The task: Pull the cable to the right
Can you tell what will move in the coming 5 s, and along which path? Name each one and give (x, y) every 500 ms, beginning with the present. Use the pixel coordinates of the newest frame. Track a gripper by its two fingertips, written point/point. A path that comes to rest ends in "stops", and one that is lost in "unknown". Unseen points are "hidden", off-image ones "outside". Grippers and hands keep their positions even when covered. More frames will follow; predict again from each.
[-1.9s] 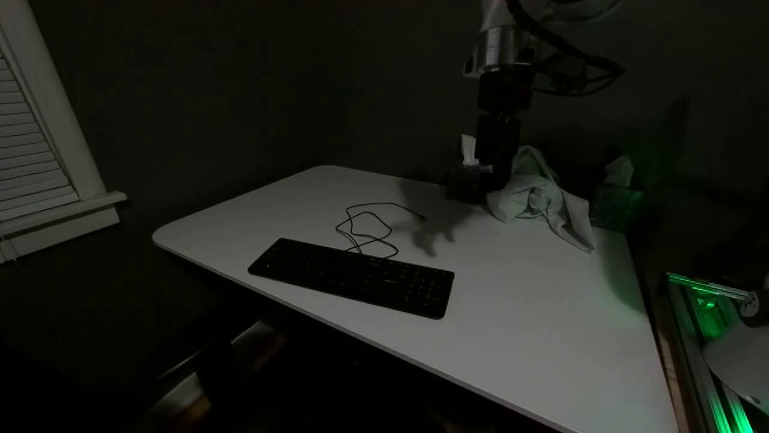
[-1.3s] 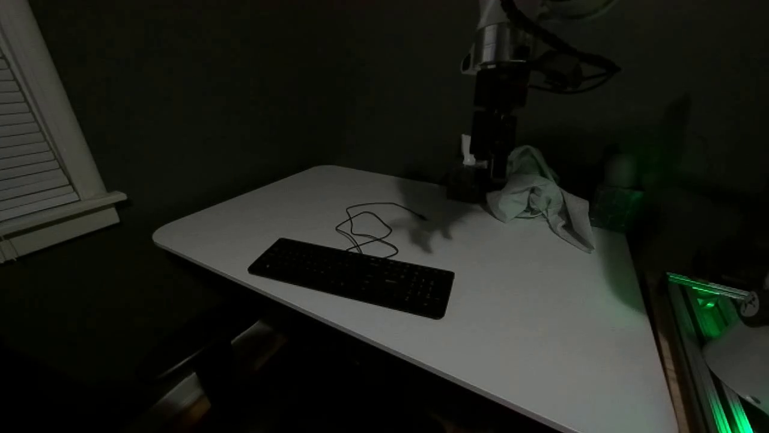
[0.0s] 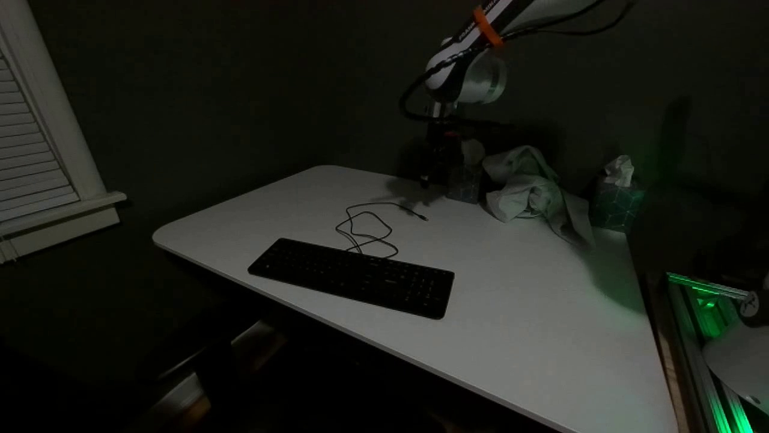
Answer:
black keyboard cable: (371, 230) (371, 230) (371, 230) (371, 230) (371, 230) (371, 230) (371, 230) (373, 230) (374, 229) (381, 226) (392, 222)
gripper: (441, 182)/(426, 189) (430, 188)/(414, 194) (429, 188)/(413, 194) (425, 202)/(408, 210) (429, 206)/(411, 214) (426, 214)/(414, 218) (424, 217)/(420, 219) (425, 221)/(423, 221) (427, 216)/(425, 217) (447, 204)/(445, 205) (475, 195)/(474, 196)

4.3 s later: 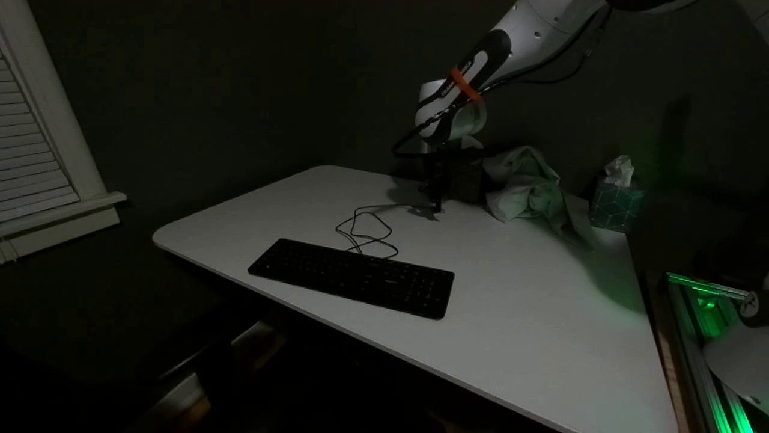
black keyboard cable: (376, 229) (386, 223) (403, 223) (429, 229) (441, 231) (446, 231) (462, 234) (478, 237) (488, 238) (498, 238) (490, 243)
gripper: (438, 212)/(436, 213) (459, 197)/(459, 198) (494, 203)/(494, 204) (555, 222)/(556, 222) (579, 223)/(580, 223) (588, 222)/(589, 222) (631, 224)/(631, 225) (655, 220)/(655, 220) (669, 218)/(668, 218) (687, 217)/(686, 218) (673, 218)/(667, 222)

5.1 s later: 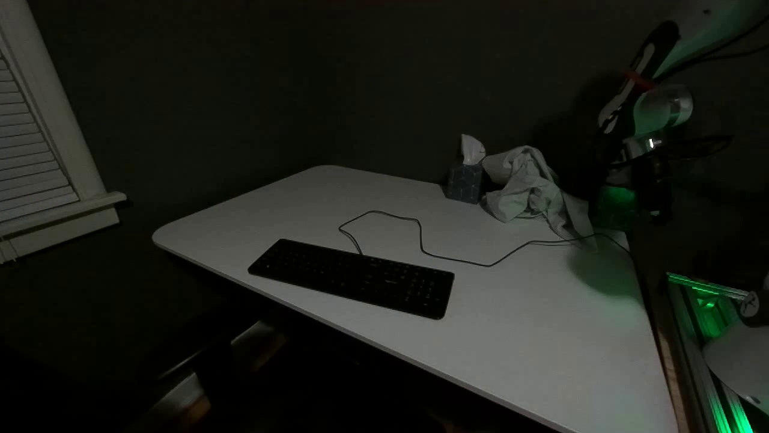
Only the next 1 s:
gripper: (670, 220)/(663, 224) (643, 226)/(636, 224) (603, 209)/(595, 209)

